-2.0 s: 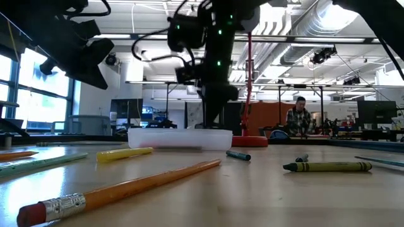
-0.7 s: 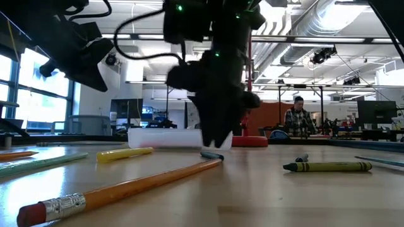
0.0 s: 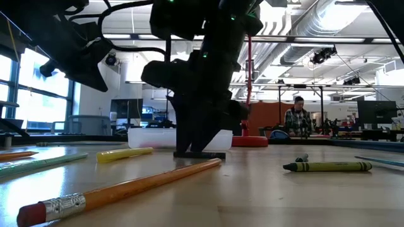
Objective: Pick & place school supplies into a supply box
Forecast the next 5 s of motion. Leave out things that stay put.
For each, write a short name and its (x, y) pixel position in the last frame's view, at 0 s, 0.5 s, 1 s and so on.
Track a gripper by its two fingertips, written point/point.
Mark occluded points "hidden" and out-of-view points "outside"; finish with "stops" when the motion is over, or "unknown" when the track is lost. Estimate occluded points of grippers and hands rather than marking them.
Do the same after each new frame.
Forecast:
teal crayon: (199, 155) (199, 155) (167, 95) (191, 136) (187, 144) stops
gray crayon: (302, 158) (302, 158) (302, 158) (302, 158) (302, 158) (302, 158) (302, 158) (302, 158) (312, 158) (273, 139) (221, 130)
robot's right gripper: (192, 166)/(202, 165) (193, 158)/(194, 157) (161, 96)/(161, 95) (186, 140)/(186, 140) (194, 116)/(193, 115) (284, 60)/(271, 65) (315, 131)/(303, 130) (299, 138)/(292, 137) (299, 163)/(293, 161) (259, 138)/(257, 137) (176, 61)/(176, 61)

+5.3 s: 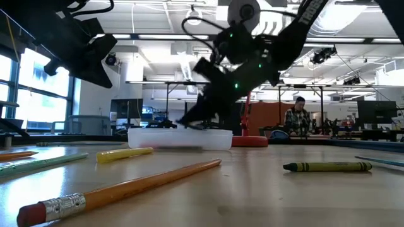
olive green crayon: (328, 167) (328, 167) (328, 167) (328, 167) (328, 167) (315, 161) (249, 126) (193, 95) hidden hidden hidden
robot's left gripper: (111, 86)/(112, 85) (111, 85)/(113, 85) (111, 85)/(113, 85) (114, 84)/(115, 84) (115, 83)/(116, 83) (117, 82)/(119, 81) (117, 82)/(118, 81) (117, 81)/(118, 81) (118, 80)/(119, 80) (118, 80)/(119, 80) (125, 68)/(126, 67)
robot's right gripper: (180, 122)/(180, 122) (175, 119)/(176, 119) (188, 80)/(186, 80) (295, 95)/(279, 96) (312, 140)/(296, 135) (310, 179)/(299, 173) (218, 110)/(217, 109) (183, 107)/(183, 107) (178, 129)/(179, 128) (164, 110)/(161, 109) (134, 136)/(131, 133)

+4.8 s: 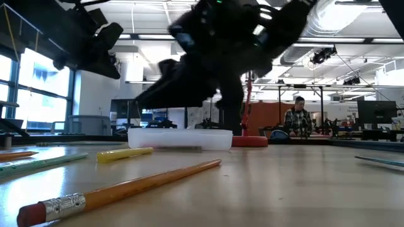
yellow highlighter: (124, 154) (124, 154) (135, 153) (163, 95) (181, 125) hidden hidden hidden hidden hidden hidden
orange pencil with red eraser: (119, 190) (119, 190) (119, 190) (119, 190) (119, 190) (119, 190) (119, 190) (121, 190) (130, 187) (135, 161) (162, 92)
robot's left gripper: (120, 76)/(121, 76) (123, 69)/(124, 69) (123, 69)/(124, 69) (123, 69)/(124, 69) (123, 69)/(125, 69) (124, 69)/(125, 68) (123, 69)/(125, 69) (126, 67)/(127, 66) stops
robot's right gripper: (139, 108)/(136, 106) (115, 148)/(111, 144) (130, 167)/(128, 165) (149, 97)/(149, 96) (169, 125)/(169, 124) (167, 128)/(168, 126) (167, 130)/(157, 129) (183, 142)/(166, 136) (210, 190)/(194, 183) (180, 177)/(178, 176) (178, 100)/(178, 100)

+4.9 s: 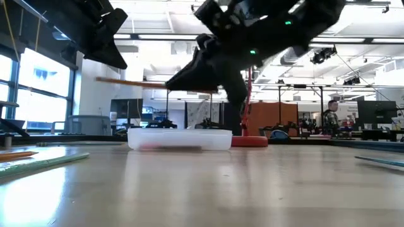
orange pencil with red eraser: (157, 86) (185, 117) (187, 140) (183, 146) stops
pale green pen: (71, 144) (71, 144) (71, 144) (71, 144) (71, 144) (71, 144) (71, 144) (71, 144) (74, 144) (79, 144) (79, 144)
robot's left gripper: (126, 67)/(128, 66) (126, 66)/(128, 66) (126, 66)/(128, 66) (125, 72)/(126, 71) (114, 88)/(115, 88) (114, 102)/(115, 102) (91, 107)/(97, 109) (88, 138)/(95, 140) (88, 152)/(95, 153) (88, 155)/(92, 154) (89, 150)/(97, 149)
robot's right gripper: (169, 90)/(169, 90) (198, 124)/(198, 124) (195, 132)/(195, 132) (187, 122)/(187, 120) (164, 86)/(164, 85) (158, 45)/(156, 45) (163, 45)/(163, 45) (167, 36)/(166, 36) (167, 40)/(166, 40) (171, 50)/(169, 49) (171, 47)/(169, 47)

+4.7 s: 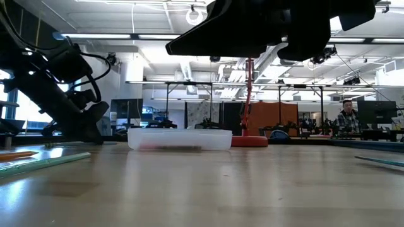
pale green pen: (81, 144) (79, 144) (84, 144) (108, 144) (107, 144) (107, 144) (107, 144) (108, 144) (112, 141) (117, 137) (121, 143)
robot's left gripper: (88, 154)/(94, 153) (86, 152)/(93, 151) (99, 148)/(99, 148) (143, 124)/(143, 124) (136, 109)/(141, 110) (119, 132)/(124, 131) (111, 141)/(116, 140) (110, 153)/(115, 153) (117, 152)/(118, 152) (133, 127)/(134, 127) (148, 108)/(148, 107)
robot's right gripper: (171, 50)/(169, 49) (171, 47)/(169, 47) (171, 46)/(168, 46) (176, 38)/(172, 38) (182, 37)/(179, 36) (197, 41)/(195, 40) (194, 43)/(191, 44) (194, 43)/(192, 44) (196, 46)/(193, 47) stops

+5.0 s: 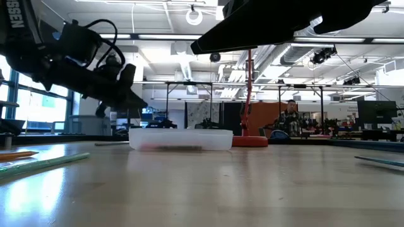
purple-handled scissors: (395, 163) (395, 163) (395, 163) (395, 163) (393, 163) (392, 163) (392, 163) (394, 160) (337, 137) (190, 78) (184, 104)
robot's left gripper: (148, 108)/(148, 107) (131, 130)/(134, 128) stops
robot's right gripper: (198, 46)/(195, 47) (216, 12)/(211, 14) outside/(382, 46) outside outside outside outside outside (364, 110)/(362, 110) (177, 61)/(177, 61) (173, 116)/(173, 115)

